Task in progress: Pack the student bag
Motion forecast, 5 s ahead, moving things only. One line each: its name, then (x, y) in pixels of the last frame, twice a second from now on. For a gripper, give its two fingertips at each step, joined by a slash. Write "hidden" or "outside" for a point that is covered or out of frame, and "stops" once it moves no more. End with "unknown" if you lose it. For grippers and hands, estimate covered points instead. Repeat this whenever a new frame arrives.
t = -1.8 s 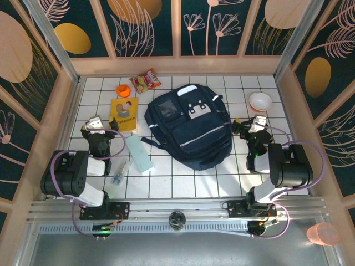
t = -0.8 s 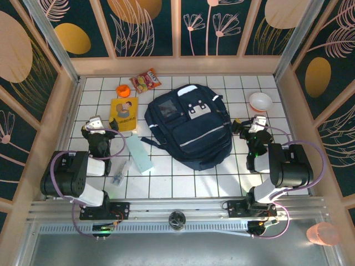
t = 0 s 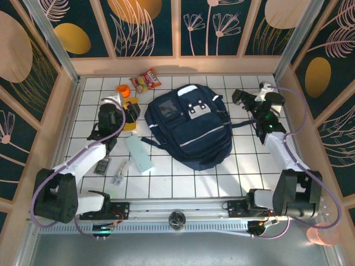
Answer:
robot's left gripper: (126, 106)/(136, 104) (152, 118)/(159, 117) (160, 112)/(166, 111) (158, 100)/(167, 101) (176, 123)/(181, 131) (185, 135)/(188, 146) (188, 140)/(190, 153) (193, 142)/(194, 156) (194, 145)/(194, 154) (194, 140)/(194, 141) (184, 127)/(184, 127)
robot's right gripper: (236, 91)/(253, 96) (207, 122)/(219, 128) (195, 137)/(205, 143) (204, 121)/(213, 127) (207, 128)/(216, 135) (206, 128)/(215, 135) (214, 128)/(223, 135) (214, 132)/(223, 139) (214, 131)/(224, 139) (224, 127)/(234, 135) (230, 125)/(242, 129)

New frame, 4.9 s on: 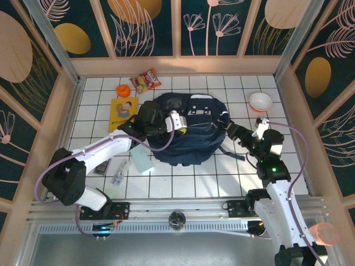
navy backpack: (186, 128) (183, 127) (172, 121) (172, 122) (172, 122) (172, 122) (172, 122) (172, 122) (171, 121) (172, 120) (177, 117)
robot's left gripper: (186, 128)/(186, 128) (179, 123)/(179, 124) (164, 109)/(164, 110) (165, 110)/(165, 110) (166, 110)/(166, 110) (166, 110)/(166, 110) (164, 106)/(164, 106) (164, 106)/(164, 106) (164, 105)/(164, 105) (164, 103)/(164, 104) (171, 103)/(171, 103)
robot's right gripper: (230, 125)/(242, 130) (225, 134)/(237, 137) (219, 137)/(228, 136) (209, 137)/(217, 133) (208, 132)/(210, 130) (209, 130)/(209, 130) (208, 130)/(217, 127) (207, 129)/(210, 126) (210, 129)/(210, 129) (206, 134)/(206, 134) (203, 136)/(203, 136)

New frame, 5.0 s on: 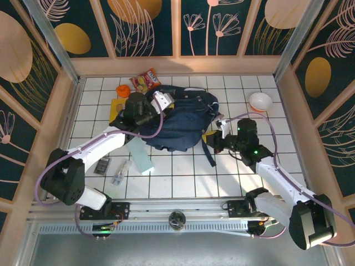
navy backpack: (177, 117) (184, 117) (189, 117) (191, 117) (191, 118) (191, 119) (192, 121) (192, 124) stops
robot's left gripper: (171, 103)/(171, 103) (186, 108)/(186, 108) (195, 109)/(195, 109) (196, 107)/(197, 107) (197, 107)/(197, 107) (198, 108)/(198, 108) (199, 112)/(199, 112) (201, 115)/(201, 115) (195, 109)/(200, 113) (177, 143)/(182, 147) (182, 152)/(188, 155)
robot's right gripper: (203, 136)/(203, 136) (198, 142)/(198, 142) (191, 146)/(191, 146) (186, 143)/(186, 143) (184, 143)/(187, 144) (208, 132)/(214, 137) (205, 132)/(212, 140) (208, 124)/(214, 134) (210, 125)/(211, 126) (207, 122)/(207, 123) (206, 122)/(206, 122)

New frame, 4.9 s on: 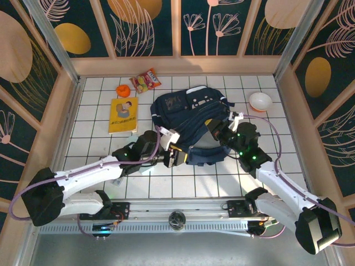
navy backpack: (192, 125) (192, 125) (192, 125) (193, 126) (193, 127) (193, 128) (193, 128) (192, 129) (192, 130) (192, 131) (190, 136)
robot's left gripper: (181, 152)/(186, 155) (187, 148)/(193, 153) (183, 149)/(185, 150) (173, 146)/(173, 146) (164, 142)/(164, 142) (164, 138)/(167, 139) (183, 143)/(192, 150) (182, 146)/(182, 146) (181, 149)/(186, 153) (177, 154)/(177, 154) (157, 140)/(157, 140)
robot's right gripper: (206, 122)/(206, 122) (204, 122)/(205, 122) (204, 121)/(205, 121) (205, 119)/(205, 119) (206, 119)/(206, 120) (205, 117)/(206, 118) (200, 118)/(200, 118) (200, 120)/(200, 120) (200, 120)/(201, 120) (201, 119)/(201, 119) (201, 116)/(201, 117)

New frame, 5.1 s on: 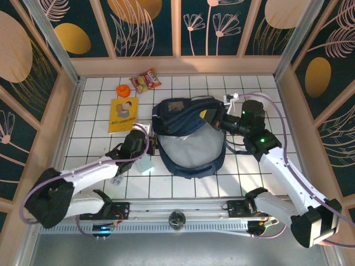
navy backpack: (190, 137) (189, 133) (195, 136) (197, 127) stops
robot's left gripper: (153, 137)/(153, 137) (153, 119)/(154, 119) (148, 115)/(156, 117) (144, 119)/(153, 119) (141, 122)/(151, 119) (138, 128)/(149, 124) (131, 146)/(141, 140) (124, 140)/(138, 130) (108, 125)/(124, 115) (104, 118)/(115, 110) (110, 120)/(120, 114)
robot's right gripper: (201, 115)/(201, 115) (202, 113)/(202, 113) (205, 112)/(205, 112) (208, 113)/(210, 114) (210, 140)/(219, 147) (213, 139)/(226, 146) (193, 140)/(205, 145) (188, 138)/(199, 143) (181, 135)/(191, 139) (144, 124)/(154, 126) (137, 126)/(147, 127)

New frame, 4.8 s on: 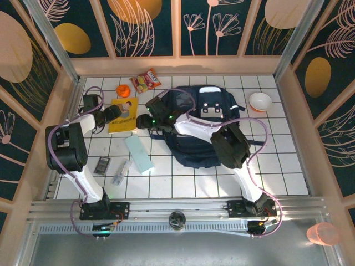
yellow book: (123, 115) (127, 114) (127, 114) (127, 113) (128, 111) (128, 109) (132, 89) (164, 83) (190, 85) (202, 89) (211, 100)
robot's left gripper: (106, 119)/(117, 112) (114, 120)/(123, 115) (110, 122)/(120, 116) (114, 123)/(121, 118) (116, 116)/(122, 111) (125, 123)/(128, 119) (120, 108)/(121, 108) (150, 101)/(151, 102) (178, 110)/(179, 111) (185, 110)/(185, 111) (180, 105)/(183, 112)
robot's right gripper: (139, 124)/(149, 125) (134, 128)/(143, 128) (140, 125)/(146, 126) (140, 125)/(142, 125) (142, 123)/(144, 123) (141, 123)/(143, 123) (146, 119)/(155, 120) (183, 100)/(194, 99) (199, 110)/(212, 105) (196, 109)/(204, 103) (209, 118)/(210, 117)

